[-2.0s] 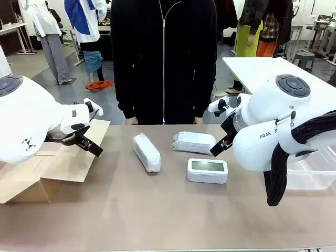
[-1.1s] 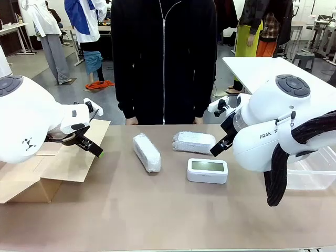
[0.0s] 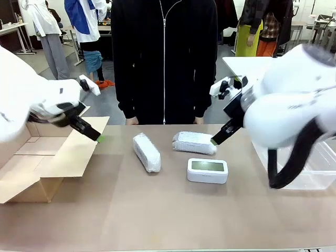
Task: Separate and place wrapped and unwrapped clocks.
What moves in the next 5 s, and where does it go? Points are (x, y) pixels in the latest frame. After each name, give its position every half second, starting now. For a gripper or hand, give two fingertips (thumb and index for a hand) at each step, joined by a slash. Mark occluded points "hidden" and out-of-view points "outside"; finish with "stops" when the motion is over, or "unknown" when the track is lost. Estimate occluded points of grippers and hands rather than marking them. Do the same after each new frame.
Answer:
hand on the left: (137, 129)/(133, 135) (138, 129)/(133, 135) (138, 129)/(133, 135) (139, 126)/(133, 132) (143, 116)/(135, 126) (148, 103)/(137, 120) (151, 98)/(139, 117) (153, 99)/(141, 118) (154, 99)/(142, 118) stops
robot's left gripper: (103, 140)/(87, 128) (75, 129)/(68, 114) (75, 131)/(70, 115) (73, 132)/(69, 115) (73, 133)/(68, 116) (73, 133)/(68, 116) (73, 133)/(68, 116) (73, 133)/(68, 116) (89, 132)/(77, 120) (138, 127)/(113, 127) (153, 126)/(129, 128)
robot's right gripper: (230, 129)/(214, 143) (248, 110)/(242, 128) (248, 106)/(242, 122) (253, 103)/(247, 119) stops

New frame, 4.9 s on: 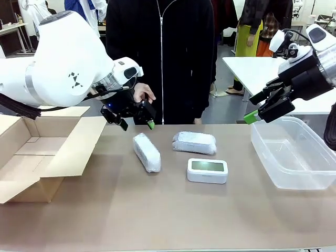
bubble-wrapped clock: (146, 153) (146, 153) (146, 153) (146, 153) (147, 153) (147, 153) (147, 153) (146, 148) (138, 124) (131, 112) (130, 111)
hand on the left: (155, 99)/(143, 118) (156, 98)/(145, 117) (157, 98)/(146, 117) (158, 98)/(146, 117) (158, 98)/(146, 117) (158, 98)/(146, 117) (153, 102)/(143, 119) (147, 110)/(138, 123) (141, 121)/(134, 129) (136, 128)/(132, 134) (136, 128)/(131, 134)
robot's left gripper: (154, 126)/(130, 128) (154, 129)/(129, 131) (154, 137)/(129, 144) (159, 143)/(136, 151) (160, 145)/(138, 152) (157, 150)/(139, 156) (153, 152)/(145, 154) (154, 149)/(142, 152) (149, 125)/(134, 128) (141, 109)/(124, 112) (143, 107)/(126, 109)

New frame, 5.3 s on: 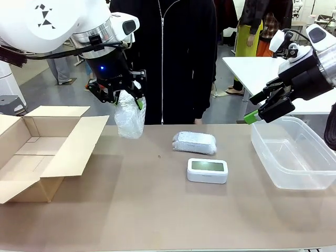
bubble-wrapped clock: (130, 110) (130, 110) (130, 111) (84, 119) (33, 135) (36, 137) (41, 142) (46, 150) (47, 153) stops
robot's left gripper: (142, 107)/(125, 109) (142, 107)/(125, 109) (141, 107)/(124, 109) (75, 114)/(57, 116) (42, 131)/(27, 130) (49, 134)/(34, 133) (51, 141)/(37, 141) (57, 145)/(42, 144) (57, 142)/(33, 141) (41, 122)/(16, 121) (36, 119)/(11, 119)

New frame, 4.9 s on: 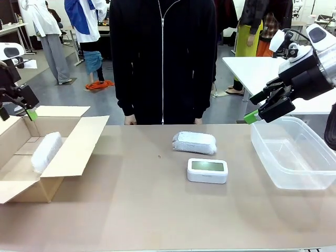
hand on the right: (195, 129)/(198, 134) (195, 129)/(198, 134) (195, 129)/(198, 134) (195, 129)/(198, 134) (195, 129)/(198, 134) (195, 129)/(198, 134) (198, 115)/(203, 121) (204, 93)/(210, 98) (206, 77)/(214, 82) (193, 85)/(204, 94) (180, 92)/(194, 106)
robot's left gripper: (36, 118)/(10, 119) (35, 116)/(9, 117) (35, 116)/(9, 116) (41, 114)/(17, 113) (89, 102)/(80, 94) (99, 118)/(103, 103) (103, 119)/(106, 102) stops

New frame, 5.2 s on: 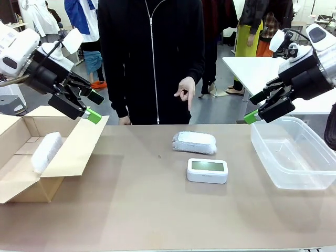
hand on the right: (175, 96)/(190, 111) (177, 95)/(191, 111) (180, 95)/(193, 111) (182, 96)/(194, 111) stops
robot's left gripper: (102, 118)/(105, 101) (114, 113)/(117, 96) (173, 113)/(177, 96) (180, 120)/(185, 105) (189, 133)/(193, 118) (196, 141)/(196, 127) (194, 143)/(195, 130) (196, 147)/(197, 133) stops

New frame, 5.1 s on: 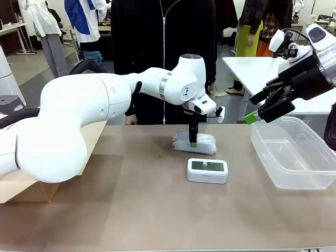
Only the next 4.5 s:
bubble-wrapped clock: (195, 143) (194, 143) (194, 143) (191, 121) (187, 105) (170, 111) (158, 119) (162, 117) stops
hand on the right: (184, 96)/(195, 112) (184, 96)/(196, 112) (186, 97)/(197, 112) (192, 102)/(200, 114) (196, 114)/(200, 122) (196, 125)/(198, 131) (196, 127)/(199, 133) stops
robot's left gripper: (196, 147)/(197, 134) (194, 150)/(196, 138) (194, 147)/(195, 141) (195, 135)/(196, 125) (188, 107)/(186, 99) (173, 112)/(171, 102) (159, 127)/(159, 114) (163, 123)/(162, 111) stops

